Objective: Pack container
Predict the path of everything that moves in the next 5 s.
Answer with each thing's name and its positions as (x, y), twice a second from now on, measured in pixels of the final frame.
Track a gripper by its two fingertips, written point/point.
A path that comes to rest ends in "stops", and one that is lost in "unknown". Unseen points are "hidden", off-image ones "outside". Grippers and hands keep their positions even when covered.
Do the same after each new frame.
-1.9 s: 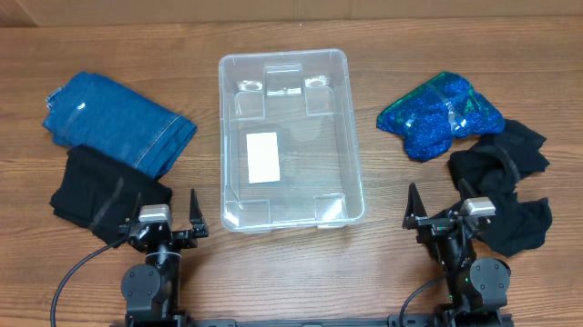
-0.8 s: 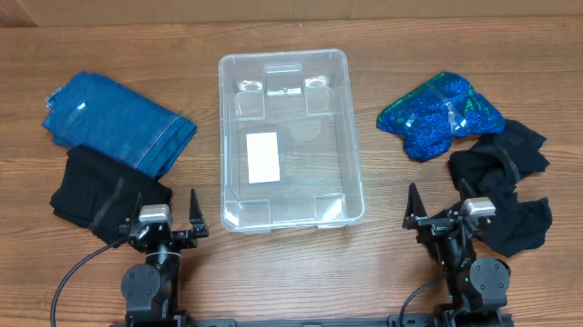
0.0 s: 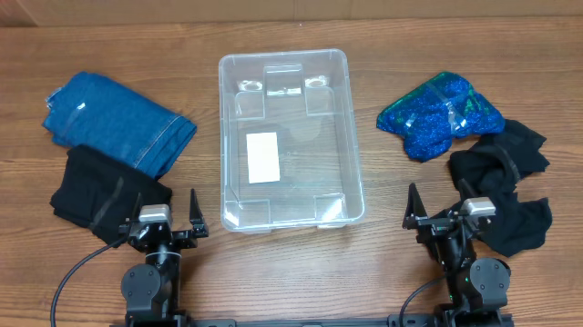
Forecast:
blue-green sequined garment: (440, 115) (440, 115) (440, 115) (440, 115) (438, 115) (403, 113) (345, 110) (287, 107) (283, 120) (279, 134) (279, 134)
robot's left gripper: (142, 194)/(192, 190) (125, 196)/(179, 187) (106, 164)/(164, 150) (117, 163)/(173, 151) stops
robot's right gripper: (412, 184)/(459, 181) (424, 172)/(466, 177) (422, 88)/(470, 104) (443, 99)/(477, 124) (437, 126)/(465, 154) (439, 127)/(443, 131) (446, 73)/(448, 74) (295, 115)/(297, 114) (268, 119)/(269, 119) (266, 125)/(299, 100) (380, 57)/(433, 60)

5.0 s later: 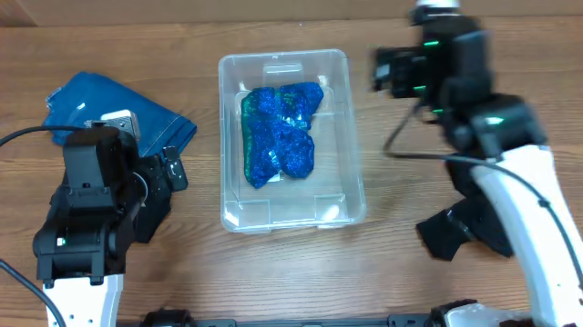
rolled black garment: (486, 225) (481, 223) (476, 220) (472, 218) (449, 152) (336, 113) (316, 121) stops
robot's right gripper: (380, 57)/(433, 60) (504, 154)/(532, 198) (487, 206)/(499, 248) (476, 219)/(476, 220) (462, 130)/(463, 131) (328, 106)/(329, 106) (303, 100)/(341, 84) (312, 99)/(312, 99) (315, 91)/(317, 90) (312, 110)/(314, 109) (300, 77)/(329, 64)

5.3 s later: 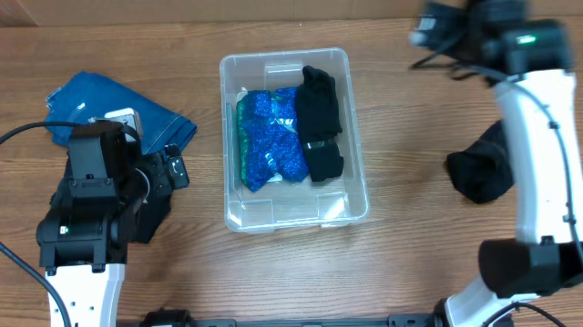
bundled black garment: (497, 160) (497, 160) (494, 159) (477, 103) (359, 128) (291, 177) (293, 183) stops
flat folded black garment: (110, 193) (110, 193) (110, 193) (110, 193) (110, 193) (110, 193) (110, 193) (110, 193) (110, 193) (113, 193) (124, 193)
robot's left gripper: (122, 166)/(176, 154) (122, 166)/(176, 154) (122, 167)/(176, 154) (125, 166)/(179, 154) (125, 166)/(179, 154) (125, 168)/(179, 156) (126, 168)/(180, 157) (126, 170)/(180, 158) (100, 204)/(144, 174) (81, 237)/(106, 199) (117, 203)/(121, 195)
robot's right gripper: (429, 27)/(474, 46) (524, 144)/(543, 184) (492, 164)/(499, 182) (491, 138)/(491, 139) (331, 143)/(332, 141) (313, 181)/(313, 180) (304, 160)/(326, 120) (318, 115)/(364, 91) (455, 85)/(504, 105) (451, 85)/(499, 106) (451, 85)/(499, 106)

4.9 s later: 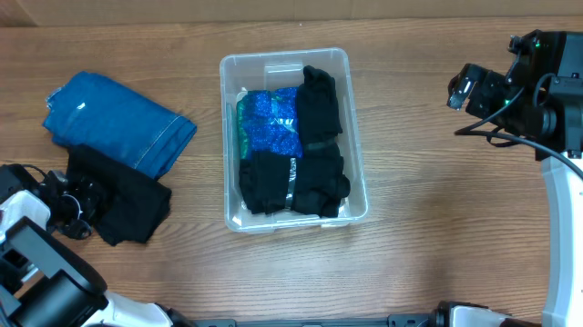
flat folded black garment: (116, 193) (144, 182) (162, 130) (269, 146) (291, 154) (291, 176) stops
robot's left gripper: (94, 221)/(114, 193) (127, 195)/(130, 189) (139, 125)/(146, 122) (254, 127)/(261, 132) (284, 140)/(287, 149) (290, 174)/(291, 182) (276, 123)/(295, 166) (292, 176)/(305, 184) (277, 143)/(316, 164) (107, 121)/(151, 95) (105, 168)/(131, 134)

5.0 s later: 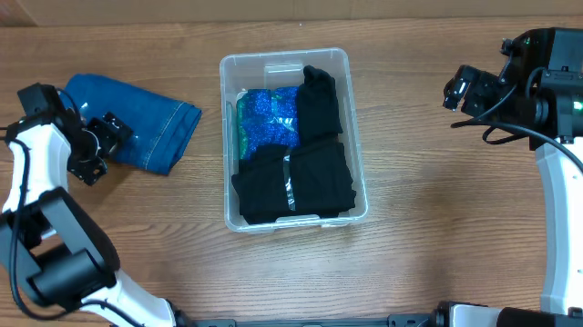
folded blue jeans: (124, 122) (124, 121) (123, 119) (122, 120) (133, 119) (179, 110) (311, 85) (315, 98) (315, 126) (310, 129) (307, 130)
robot's left gripper: (106, 168)/(132, 134) (110, 167)/(134, 135) (113, 155)/(134, 125) (125, 150)/(131, 134) (129, 151)/(133, 144) (140, 76)/(147, 72) (305, 81)/(311, 80) (302, 100)/(308, 99) (277, 117)/(316, 108) (269, 38)/(319, 54) (274, 127)/(292, 131)

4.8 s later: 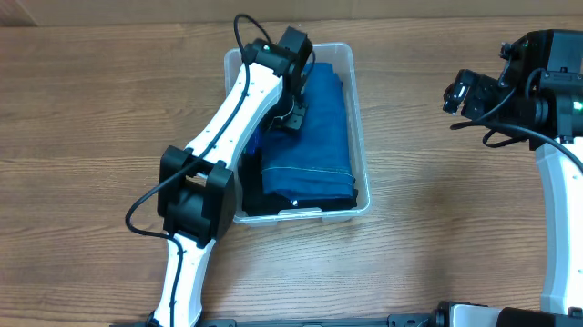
robot's left gripper: (275, 127)/(292, 132) (256, 107)/(291, 116) (121, 87)/(170, 68) (102, 99)/(157, 86) (107, 192)/(166, 182) (112, 209)/(170, 198) (113, 209)/(171, 199) (113, 209)/(171, 199) (113, 209)/(171, 199) (116, 216)/(173, 206) (124, 195)/(178, 189)
robot's right gripper: (447, 94)/(494, 115) (446, 95)/(494, 114) (397, 81)/(443, 85) (411, 90)/(463, 94) (423, 177)/(476, 178) (423, 190)/(475, 192) (415, 190)/(466, 181) (402, 189)/(450, 179) stops

